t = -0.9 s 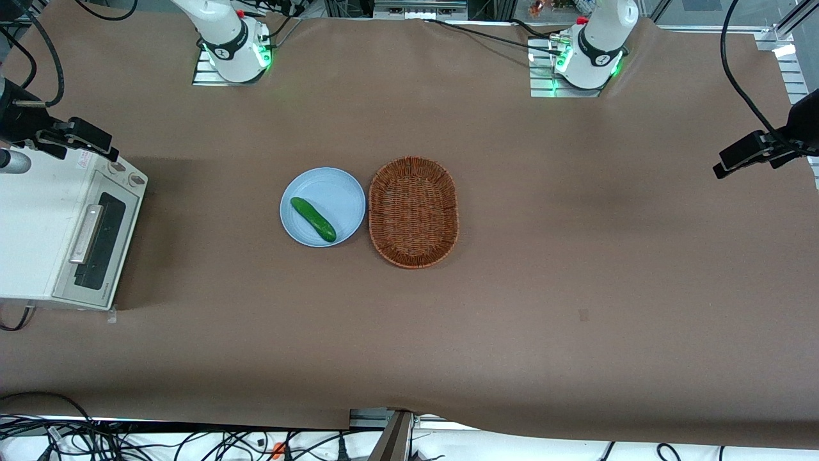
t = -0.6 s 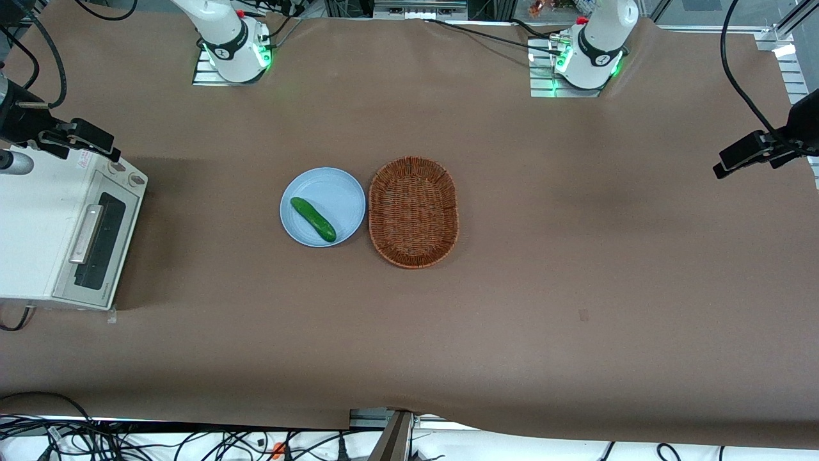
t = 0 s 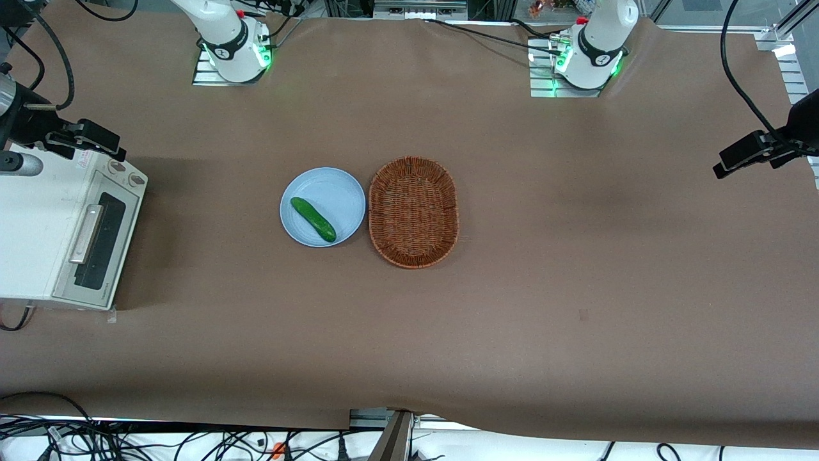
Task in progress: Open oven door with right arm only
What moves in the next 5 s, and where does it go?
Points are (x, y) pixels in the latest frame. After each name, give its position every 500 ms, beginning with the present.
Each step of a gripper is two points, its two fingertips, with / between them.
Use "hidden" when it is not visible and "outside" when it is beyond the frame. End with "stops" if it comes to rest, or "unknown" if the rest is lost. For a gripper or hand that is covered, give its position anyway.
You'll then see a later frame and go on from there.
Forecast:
gripper: (75, 155)/(121, 157) (81, 154)/(127, 156) (95, 163)/(139, 165) (83, 178)/(122, 180) (102, 203)/(103, 204) (87, 220)/(88, 221) (80, 226)/(81, 226) (86, 226)/(87, 226) (102, 227)/(102, 227) (111, 226)/(111, 226) (128, 229)/(128, 230)

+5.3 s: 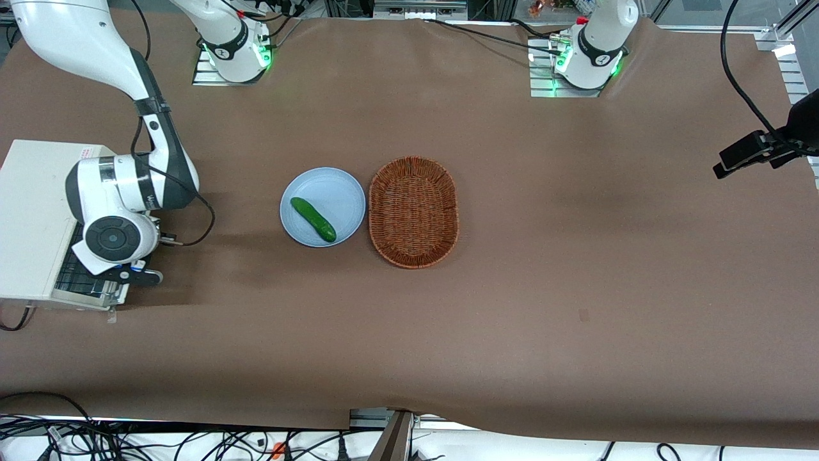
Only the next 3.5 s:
oven door with glass window: (124, 239) (138, 246) (151, 253) stops
gripper: (146, 234)/(147, 234) (187, 251)/(188, 251) (189, 253)/(189, 253) (200, 244)/(201, 244) (201, 240)/(214, 243) (92, 197)/(139, 194) (32, 163)/(87, 160) (53, 148)/(103, 146)

